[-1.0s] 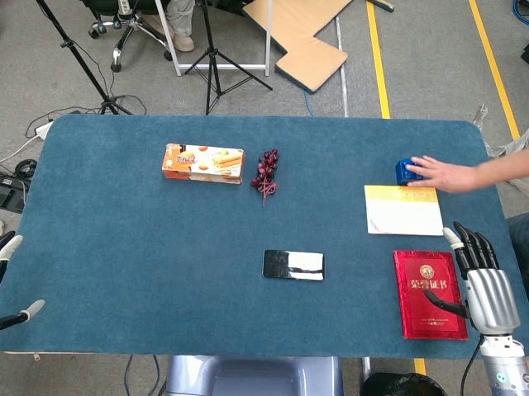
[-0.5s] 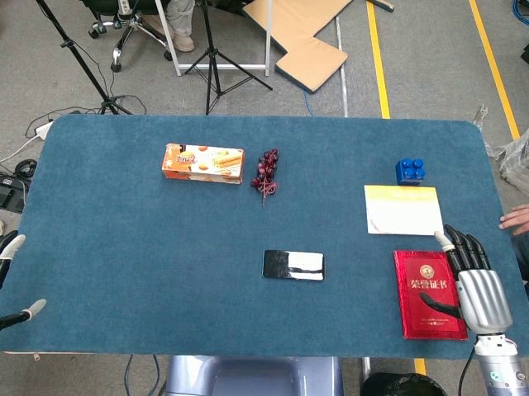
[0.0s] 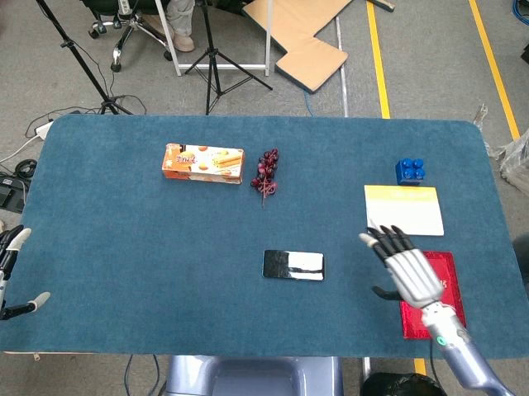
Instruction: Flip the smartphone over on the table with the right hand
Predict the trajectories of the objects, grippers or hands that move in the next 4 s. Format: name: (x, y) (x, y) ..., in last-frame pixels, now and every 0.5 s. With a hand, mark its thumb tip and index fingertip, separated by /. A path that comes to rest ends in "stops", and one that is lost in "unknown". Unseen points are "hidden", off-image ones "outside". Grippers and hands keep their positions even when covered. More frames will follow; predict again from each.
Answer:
right robot hand: (373, 288)/(360, 235) (308, 286)/(283, 251) (295, 285)/(269, 257) (298, 282)/(274, 255) (301, 281)/(277, 254) (301, 281)/(279, 260) (305, 274)/(286, 250) (318, 250)/(302, 220) (326, 237)/(311, 204)

